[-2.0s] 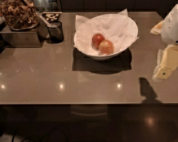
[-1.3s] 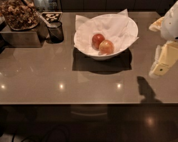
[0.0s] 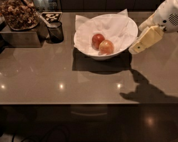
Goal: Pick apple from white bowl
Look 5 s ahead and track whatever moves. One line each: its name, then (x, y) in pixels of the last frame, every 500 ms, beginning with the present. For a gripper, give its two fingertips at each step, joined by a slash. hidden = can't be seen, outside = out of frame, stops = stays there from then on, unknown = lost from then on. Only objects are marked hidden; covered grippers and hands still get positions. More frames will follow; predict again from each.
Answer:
robot gripper with yellow fingers: (131, 51)/(139, 28) (120, 50)/(130, 24) (105, 44)/(116, 17) (104, 44)/(114, 18) (103, 43)/(112, 19) (101, 44)/(109, 23) (98, 51)/(105, 31) (98, 54)/(105, 35) (99, 54)/(106, 34) (99, 56)/(106, 35) (99, 57)/(105, 37)

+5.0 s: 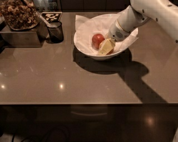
dark red apple: (98, 41) (98, 41) (98, 41) (98, 41) (97, 41) (95, 42) (93, 43) (94, 43) stops
robot gripper with yellow fingers: (99, 57)/(105, 37) (100, 55)/(106, 35) (104, 50)/(109, 29) (103, 52)/(107, 32) (100, 57)/(105, 37) (99, 57)/(103, 39) (98, 57)/(102, 41) (98, 57)/(101, 42) (98, 56)/(100, 43) (97, 56)/(99, 44) (97, 54)/(96, 43)

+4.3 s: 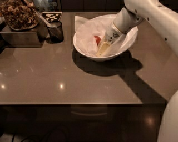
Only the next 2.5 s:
yellow-red apple: (105, 48) (104, 48) (103, 47) (100, 46) (95, 37) (92, 31)
robot gripper with yellow fingers: (98, 56)/(100, 44) (97, 55)/(97, 43) (96, 54)/(94, 42) (94, 51)/(90, 40) (89, 42)/(85, 32) (86, 35)/(83, 25)

